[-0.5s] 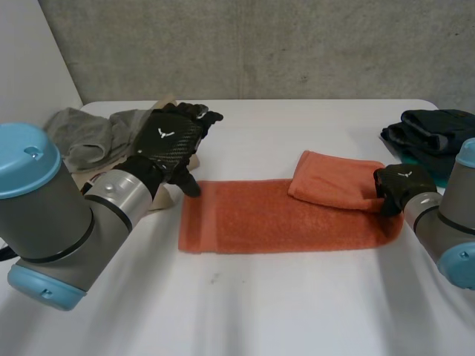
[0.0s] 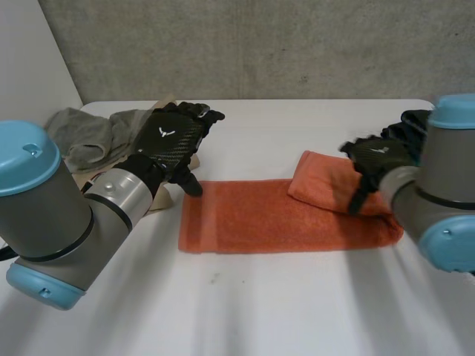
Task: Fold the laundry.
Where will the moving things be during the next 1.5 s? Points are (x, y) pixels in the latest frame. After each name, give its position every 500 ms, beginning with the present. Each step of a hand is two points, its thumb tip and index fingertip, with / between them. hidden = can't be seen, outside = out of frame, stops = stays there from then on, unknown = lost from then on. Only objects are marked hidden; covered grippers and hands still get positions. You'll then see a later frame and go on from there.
orange towel: (295, 209) (295, 209) (283, 211) (266, 214)
left black robot hand: (198, 193)/(223, 116) (198, 193)/(223, 116) (184, 182)/(204, 105) (165, 168)/(177, 88)
right black robot hand: (353, 211)/(341, 149) (308, 201)/(304, 169) (256, 205)/(247, 189) (188, 237)/(171, 215)

